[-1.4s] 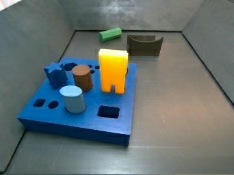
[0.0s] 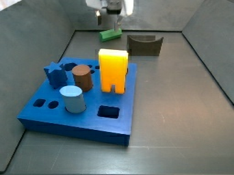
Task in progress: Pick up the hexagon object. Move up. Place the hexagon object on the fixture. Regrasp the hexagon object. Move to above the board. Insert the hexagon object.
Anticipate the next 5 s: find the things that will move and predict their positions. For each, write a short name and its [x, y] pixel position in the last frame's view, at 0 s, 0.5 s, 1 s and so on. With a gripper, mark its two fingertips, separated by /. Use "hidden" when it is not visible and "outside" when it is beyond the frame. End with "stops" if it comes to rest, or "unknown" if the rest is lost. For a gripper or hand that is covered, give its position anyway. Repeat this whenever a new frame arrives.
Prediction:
green hexagonal peg: [110, 34] [110, 34] [110, 34] [112, 35] [110, 35] [110, 32] [110, 24] [110, 14] [109, 4] [112, 0] [120, 0]
gripper: [116, 31]/[101, 26] [115, 39]/[102, 33] [113, 43]/[103, 37] [110, 42]/[105, 39] [108, 42]/[104, 39] [109, 42]/[105, 39] [108, 32]/[104, 29] [109, 20]/[104, 18] [108, 7]/[103, 5] outside [126, 2]/[116, 2]

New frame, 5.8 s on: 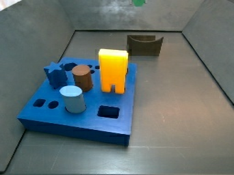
green hexagonal peg: [139, 0] [146, 0] [147, 1] [146, 13] [145, 26] [144, 35] [144, 38] stops
gripper: [145, 4]/[134, 5] [154, 5]/[143, 6] [155, 4]/[143, 5] [154, 7]/[143, 8] [152, 27]/[141, 27] [151, 41]/[142, 41] [157, 41]/[136, 40] [161, 27]/[138, 26] [165, 11]/[140, 9] [168, 1]/outside [167, 2]/outside

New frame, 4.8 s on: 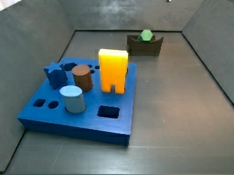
green hexagonal peg: [144, 39] [144, 39] [144, 39] [144, 39] [144, 39] [144, 39] [144, 39] [144, 39] [144, 39] [144, 38] [137, 20]
gripper: [168, 2]/outside [166, 2]/outside outside outside outside [160, 3]/[135, 1] [155, 21]/[133, 20] [154, 35]/[133, 35] [154, 39]/[133, 39] [147, 37]/[137, 37] [140, 22]/[130, 22]

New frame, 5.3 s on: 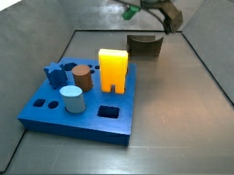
green hexagonal peg: [132, 10] hidden hidden [122, 0] [115, 0] [107, 0] [88, 13] [79, 27] [72, 39] [67, 47] [64, 50]
gripper: [137, 12]/[127, 12] outside outside outside outside outside [98, 4]/[79, 1] [83, 33]/[69, 30] [74, 41]/[62, 38] [75, 44]/[64, 42] [70, 48]/[60, 46]

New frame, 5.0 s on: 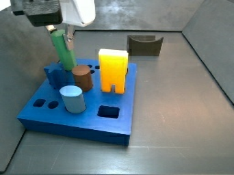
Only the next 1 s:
green hexagonal peg: [64, 50] [64, 57] [64, 61]
gripper: [70, 48]/[60, 46] [70, 57]/[60, 54] [73, 65]/[63, 62]

